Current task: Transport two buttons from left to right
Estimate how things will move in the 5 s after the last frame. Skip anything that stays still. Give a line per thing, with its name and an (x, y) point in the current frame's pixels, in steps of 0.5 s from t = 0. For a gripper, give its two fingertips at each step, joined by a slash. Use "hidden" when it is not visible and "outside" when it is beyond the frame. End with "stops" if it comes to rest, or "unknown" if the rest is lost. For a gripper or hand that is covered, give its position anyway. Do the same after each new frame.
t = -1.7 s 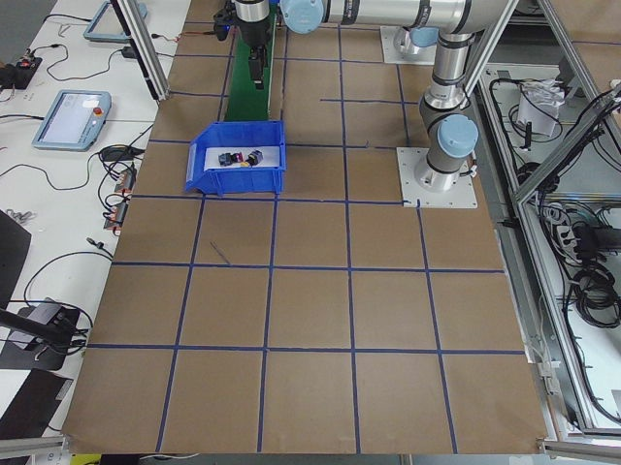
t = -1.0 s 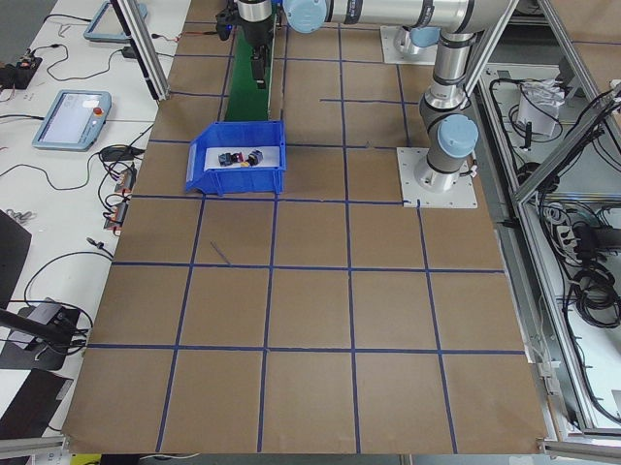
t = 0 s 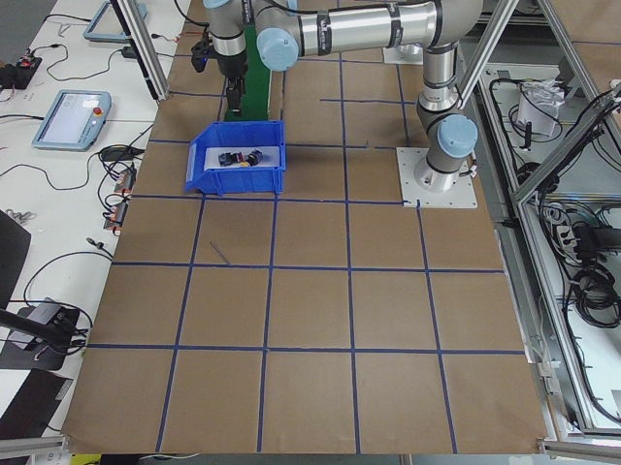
red-capped push button: (230, 158) (230, 158) (230, 158) (230, 158) (230, 158) (231, 154) (233, 143) (234, 132) (241, 108) (249, 81) (249, 85)
robot's left gripper: (239, 115)/(243, 95) (224, 139)/(228, 119) (220, 155)/(223, 135) (224, 161)/(226, 143) (227, 165)/(229, 148) (229, 168)/(231, 152) (228, 164)/(229, 154) (232, 143)/(233, 133) (241, 104)/(242, 94) (247, 85)/(247, 77) (244, 89)/(244, 81)

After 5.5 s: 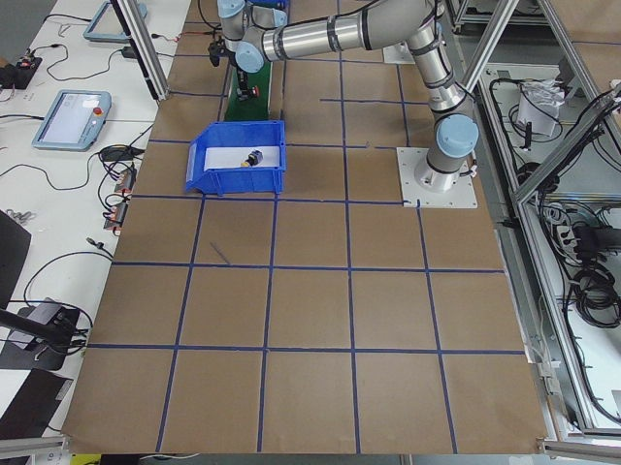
robot's left gripper: (245, 94)/(245, 85) (240, 97)/(239, 79) (227, 117)/(227, 96) (223, 137)/(229, 115) (227, 138)/(235, 118) (226, 138)/(245, 121) (228, 141)/(253, 129) (232, 143)/(257, 134) (240, 147)/(266, 141) (244, 152)/(270, 147) (244, 154)/(269, 152)
robot's right gripper: outside outside outside outside outside outside outside outside outside outside (277, 5)/outside

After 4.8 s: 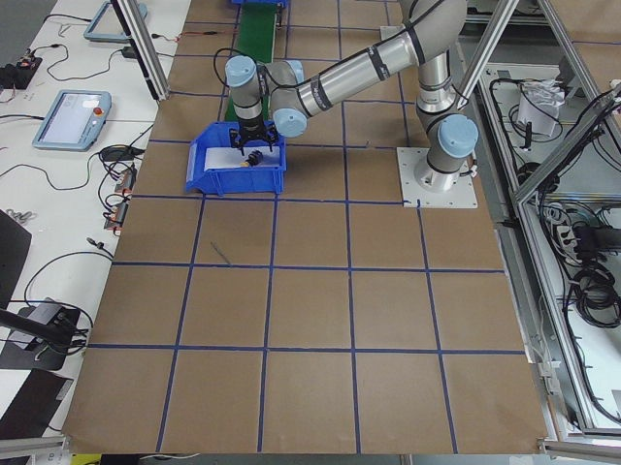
red-capped push button: hidden hidden (250, 69) (251, 67) (252, 65) (252, 63) (252, 61) (252, 59) (252, 57) stops
robot's left gripper: (245, 154)/(270, 151) (242, 154)/(268, 152) (240, 154)/(266, 153) (238, 156)/(263, 154) (237, 157)/(262, 155) (238, 158)/(263, 156) (240, 158)/(265, 155) (240, 158)/(265, 155) (242, 157)/(260, 156) (245, 157)/(254, 156) (240, 151)/(250, 151)
robot's right gripper: outside (260, 17)/(261, 5) (244, 36)/(244, 23) (244, 50)/(243, 37) (241, 62)/(241, 49) (240, 67)/(240, 54) (241, 66)/(241, 59) (240, 57)/(240, 57) (241, 50)/(241, 47) (246, 59)/(245, 47) (252, 63)/(249, 51)

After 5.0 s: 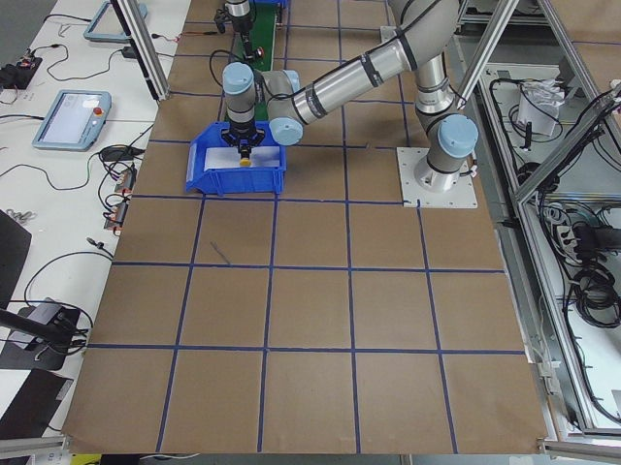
yellow-capped push button: (244, 155) (247, 140) (250, 126) (252, 111) (255, 96) (257, 92) (258, 96) (256, 100) (254, 104) (251, 107) (250, 107)
robot's left gripper: (241, 152)/(250, 152) (240, 138)/(250, 138) (244, 121)/(253, 120) (248, 103)/(255, 99) (248, 90)/(254, 84) (250, 89)/(254, 83) (252, 97)/(256, 91) (247, 102)/(250, 95) (244, 100)/(248, 94) (243, 103)/(246, 96) (241, 108)/(248, 94)
robot's right gripper: (252, 63)/(249, 51) (250, 59)/(248, 53) (246, 45)/(246, 45) (249, 43)/(247, 38) (251, 46)/(247, 36) (251, 49)/(246, 38) (251, 51)/(247, 41) (250, 50)/(247, 43) (248, 42)/(246, 38) (247, 17)/(245, 12) outside

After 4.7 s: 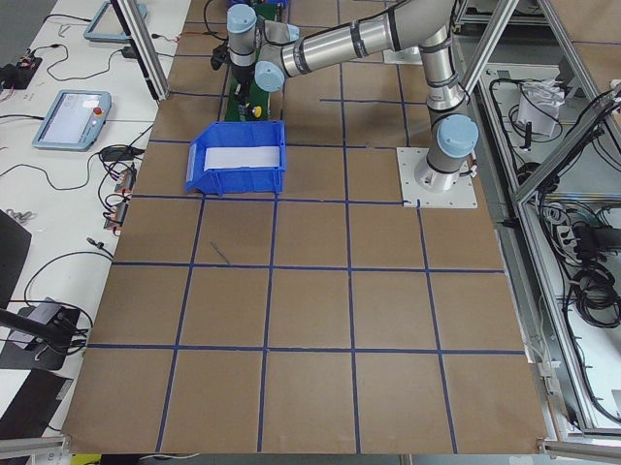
yellow-capped push button: (250, 108) (250, 106) (249, 104) (249, 102) (250, 100) (250, 98) (250, 95) (251, 93) (251, 91) stops
robot's left gripper: (243, 105)/(246, 98) (240, 107)/(249, 90) (244, 85)/(254, 67) (264, 70)/(272, 51) (273, 67)/(280, 47) (280, 67)/(286, 47) (288, 73)/(294, 54) stops
robot's right gripper: (250, 2)/outside outside outside outside outside outside outside outside outside outside outside

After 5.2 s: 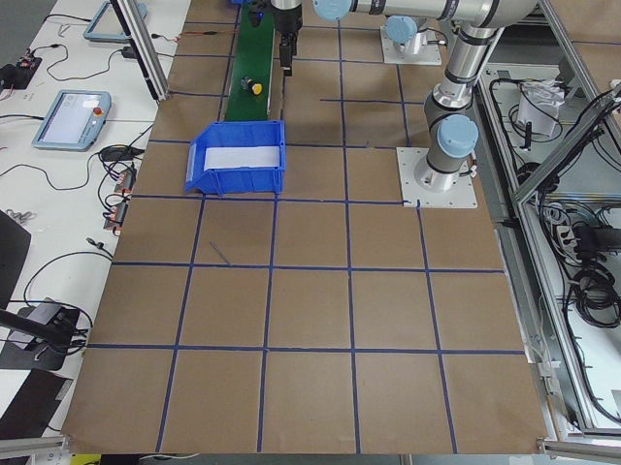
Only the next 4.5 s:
yellow-capped push button: (251, 85) (251, 83) (252, 80) (252, 78) (252, 76) (253, 74) (253, 72) (253, 70) stops
robot's right gripper: outside outside outside (249, 5)/outside (243, 16)/(252, 6) (238, 29)/(249, 17) (236, 38)/(247, 25) (236, 49)/(247, 36) (239, 56)/(249, 43) (241, 61)/(251, 47)

